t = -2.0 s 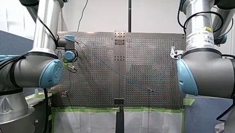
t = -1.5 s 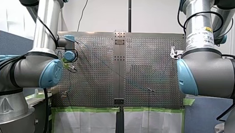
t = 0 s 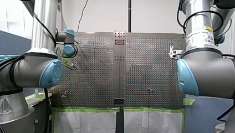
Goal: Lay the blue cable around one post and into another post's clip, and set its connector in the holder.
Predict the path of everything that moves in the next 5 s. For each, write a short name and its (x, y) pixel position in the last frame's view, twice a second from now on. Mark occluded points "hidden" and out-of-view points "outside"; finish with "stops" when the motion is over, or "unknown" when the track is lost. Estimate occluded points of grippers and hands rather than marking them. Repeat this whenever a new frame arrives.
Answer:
robot's left gripper: (74, 52) (73, 53) (69, 51) (66, 44) (69, 35) (70, 37) (71, 38) stops

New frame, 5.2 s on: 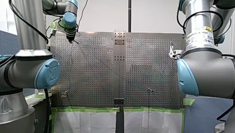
robot's left gripper: (72, 39) (72, 39) (72, 39) (72, 39) (82, 48) (87, 63) (89, 77) (89, 92) (100, 97) (106, 85) (106, 79)

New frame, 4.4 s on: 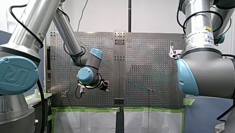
robot's left gripper: (106, 87) (106, 80) (107, 76) (108, 72) (109, 70) (109, 70) (108, 71) stops

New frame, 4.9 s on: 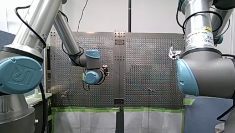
robot's right gripper: (175, 56) (175, 56) (175, 56) (174, 56) (173, 56) (172, 56) (172, 56) (171, 56) stops

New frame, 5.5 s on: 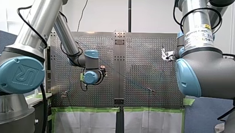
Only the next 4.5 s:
robot's left gripper: (104, 72) (103, 73) (103, 73) (103, 73) (102, 75) (101, 77) (100, 78) (99, 78) (98, 78) (96, 78)
robot's right gripper: (169, 58) (169, 59) (169, 57) (160, 58) (153, 68) (145, 72) (137, 72) (132, 75) (122, 77) (113, 81)

